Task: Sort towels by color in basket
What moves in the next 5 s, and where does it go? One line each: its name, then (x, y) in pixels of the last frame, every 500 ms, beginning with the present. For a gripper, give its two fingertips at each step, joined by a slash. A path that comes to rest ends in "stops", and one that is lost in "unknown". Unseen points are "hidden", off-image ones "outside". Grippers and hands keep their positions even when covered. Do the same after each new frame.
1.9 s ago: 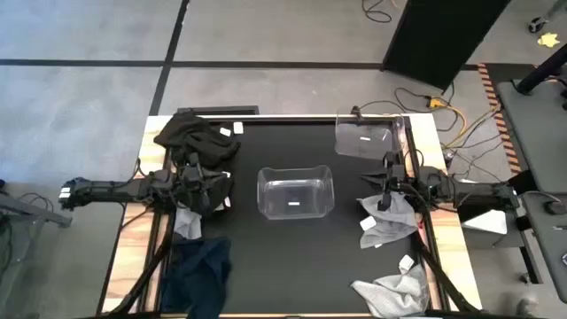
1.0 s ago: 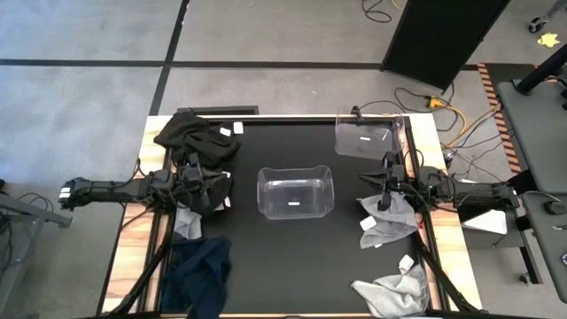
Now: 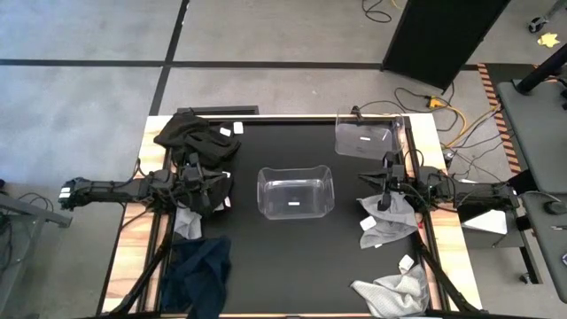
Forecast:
black towel: (206, 189) (206, 189) (206, 189) (206, 189) (206, 189) (206, 188) (210, 187) (229, 172) (260, 177) (283, 173) (302, 166)
light gray towel: (190, 218) (190, 218) (190, 218) (190, 218) (190, 218) (191, 218) (192, 215) (214, 212) (224, 212) stops
left gripper: (227, 175)/(227, 177) (223, 175)/(223, 178) (215, 167)/(215, 177) (209, 162)/(205, 181) (213, 177)/(204, 198) (216, 188)/(208, 205) (218, 191)/(216, 195) (232, 161)/(230, 165) (258, 155)/(257, 159) (278, 144)/(277, 149) (297, 138)/(297, 143)

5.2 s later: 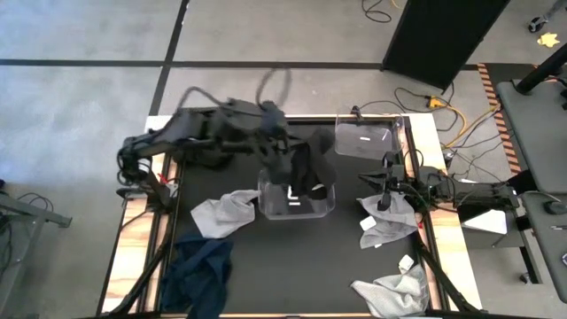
black towel: (313, 166) (295, 178) (291, 190) (287, 192) (283, 193) (283, 195) (283, 200) (283, 202) (284, 203) (284, 203) (277, 203)
clear plastic bin: (296, 192) (296, 192) (296, 192) (293, 193) (291, 193) (292, 196) (293, 201) (293, 202) (293, 202) (293, 202) (285, 201)
left gripper: (307, 141)/(307, 145) (299, 167)/(298, 170) (295, 189)/(292, 192) (284, 192)/(282, 196) (283, 187)/(276, 192) (291, 185)/(279, 189) (291, 196)/(279, 199) (292, 197)/(280, 200) (290, 207)/(278, 210) (286, 222)/(274, 225) (278, 212)/(268, 216)

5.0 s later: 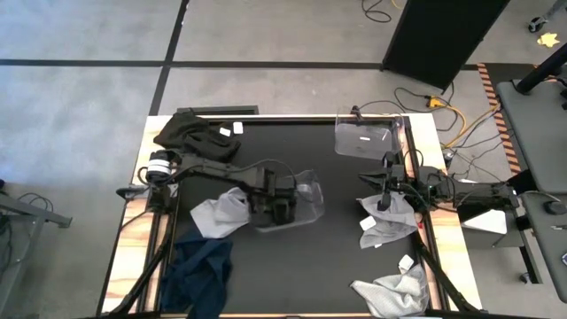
black towel: (197, 140) (197, 140) (197, 140) (197, 140) (197, 140) (200, 142) (212, 146) (230, 172) (250, 211) (276, 191) (284, 192)
left gripper: (278, 212)/(268, 216) (280, 209)/(266, 213) (257, 191)/(252, 196) (228, 170)/(234, 177) (200, 150)/(216, 157) (201, 148)/(211, 153) (215, 147)/(218, 151) (231, 167)/(231, 171) (245, 203)/(243, 206) (269, 182)/(269, 186) (293, 187)/(292, 191)

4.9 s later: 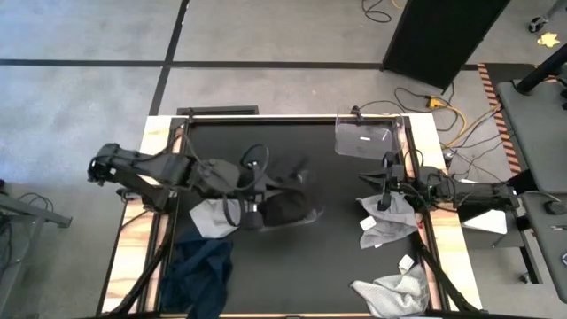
black towel: (285, 191) (280, 196) (274, 198) (273, 198) (268, 200) (264, 202) (267, 203) (269, 209) stops
left gripper: (296, 187)/(295, 191) (283, 187)/(282, 191) (280, 196)/(278, 200) (279, 191)/(273, 203) (269, 195)/(262, 208) (259, 199)/(252, 214) (276, 184)/(265, 191) (281, 197)/(269, 202) (272, 200)/(261, 207) (271, 218)/(261, 225) (271, 216)/(261, 223)

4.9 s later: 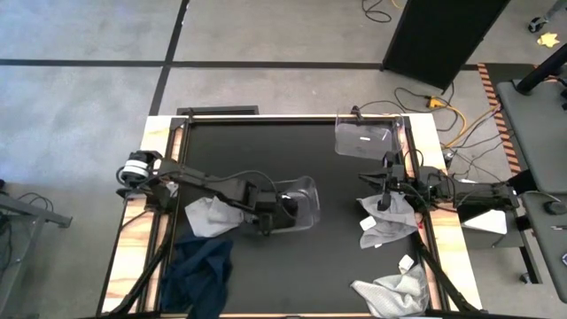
navy blue towel: (197, 276) (197, 276) (197, 276) (197, 276) (197, 276) (197, 276) (197, 276) (207, 265) (229, 237) (252, 208) (276, 193)
left gripper: (271, 217)/(261, 224) (272, 210)/(261, 218) (271, 210)/(259, 216) (270, 209)/(256, 215) (249, 240)/(229, 250) (226, 271)/(202, 285) (211, 287)/(194, 295) (210, 274)/(206, 277) (225, 236)/(222, 240) (240, 198)/(239, 203) (259, 180)/(259, 184)

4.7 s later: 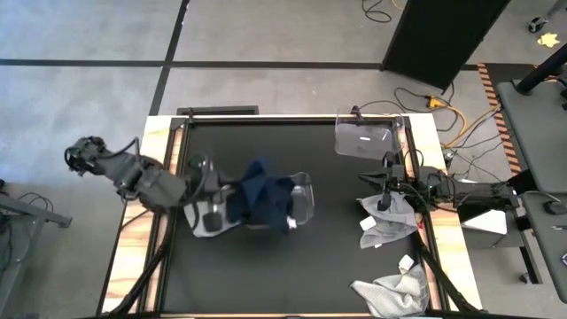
navy blue towel: (261, 197) (285, 191) (301, 189) (290, 195) (287, 196) (285, 196) (282, 197) stops
left gripper: (245, 183)/(245, 188) (269, 178)/(269, 182) (286, 175)/(285, 180) (281, 188)/(280, 192) (287, 196)/(283, 202) (288, 198)/(283, 210) (288, 197)/(282, 209) (286, 201)/(281, 212) (289, 200)/(283, 211) (280, 194)/(271, 208) (252, 196)/(244, 211)

